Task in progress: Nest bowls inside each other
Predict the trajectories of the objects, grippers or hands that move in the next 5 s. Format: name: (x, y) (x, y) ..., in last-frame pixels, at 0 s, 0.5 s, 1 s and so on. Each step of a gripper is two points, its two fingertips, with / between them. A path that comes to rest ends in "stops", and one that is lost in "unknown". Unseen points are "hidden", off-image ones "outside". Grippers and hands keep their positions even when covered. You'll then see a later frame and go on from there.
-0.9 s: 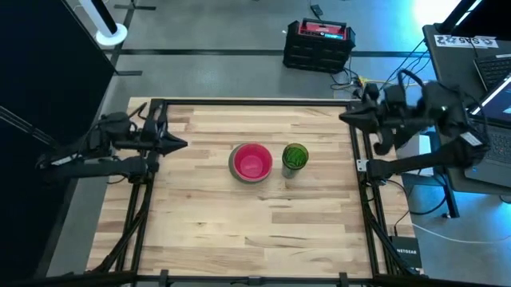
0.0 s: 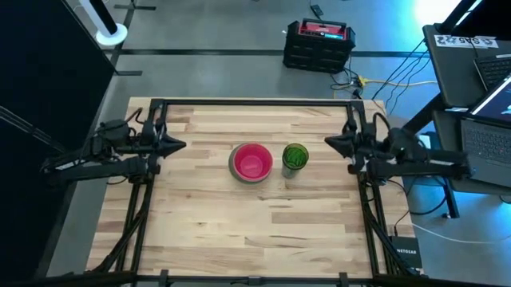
robot's left gripper: (186, 144)/(186, 144) (187, 152)/(187, 152) (185, 152)/(185, 152) (185, 151)/(185, 151) (185, 149)/(185, 149) (186, 148)/(186, 148) (186, 149)/(186, 149) (196, 156)/(196, 156) stops
robot's right gripper: (325, 138)/(325, 138) (328, 141)/(328, 141) (317, 150)/(317, 150) (316, 154)/(316, 154) (315, 158)/(315, 158) stops

